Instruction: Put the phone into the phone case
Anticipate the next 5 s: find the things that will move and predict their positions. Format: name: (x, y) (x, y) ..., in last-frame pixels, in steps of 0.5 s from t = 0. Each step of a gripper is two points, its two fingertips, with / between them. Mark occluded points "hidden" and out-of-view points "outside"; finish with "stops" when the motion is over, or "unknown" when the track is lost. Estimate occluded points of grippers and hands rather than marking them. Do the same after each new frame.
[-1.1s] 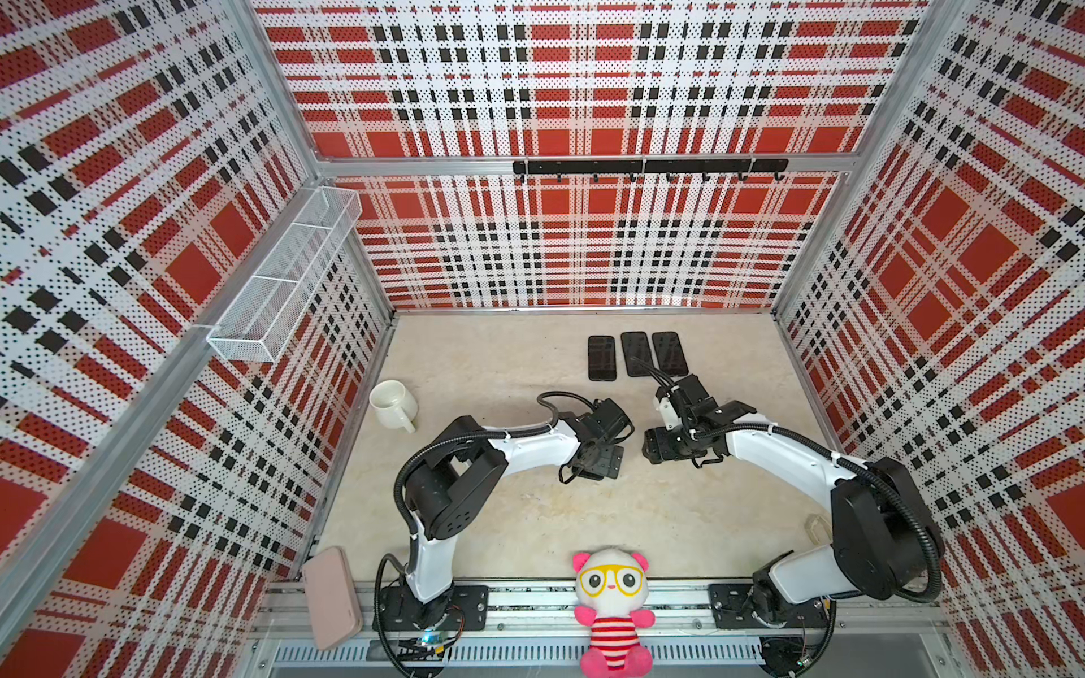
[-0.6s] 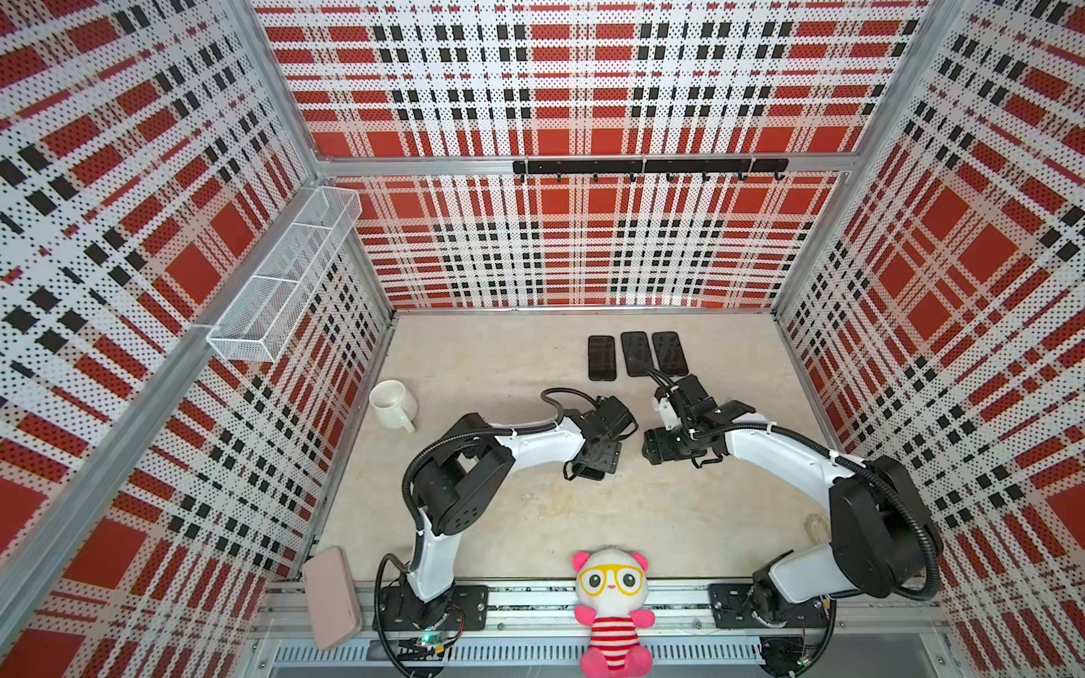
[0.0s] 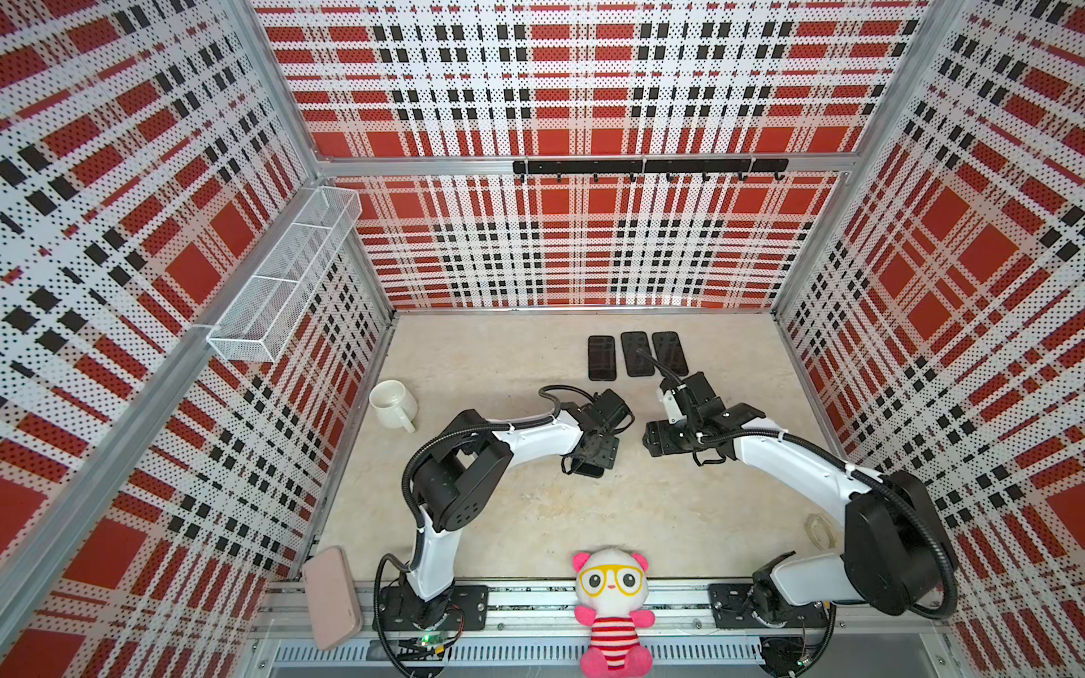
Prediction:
black phone in case: (593, 453) (568, 400) (565, 363) stops
robot's left gripper: (576, 447)/(605, 454) (550, 400)/(580, 401) (547, 366)/(574, 365) (552, 362)/(578, 361) (554, 361)/(582, 360) (547, 351)/(580, 353) (484, 352)/(529, 350) (427, 408)/(470, 398) (426, 398)/(468, 389) (403, 405)/(446, 391) (406, 401)/(448, 388)
robot's right gripper: (645, 441)/(674, 438) (651, 440)/(681, 436) (655, 453)/(685, 450) (656, 454)/(686, 451) (656, 455)/(685, 452) (650, 451)/(688, 446) (682, 404)/(728, 402) (695, 416)/(740, 413) (703, 401)/(747, 402) (713, 389)/(757, 393) (714, 391)/(756, 395)

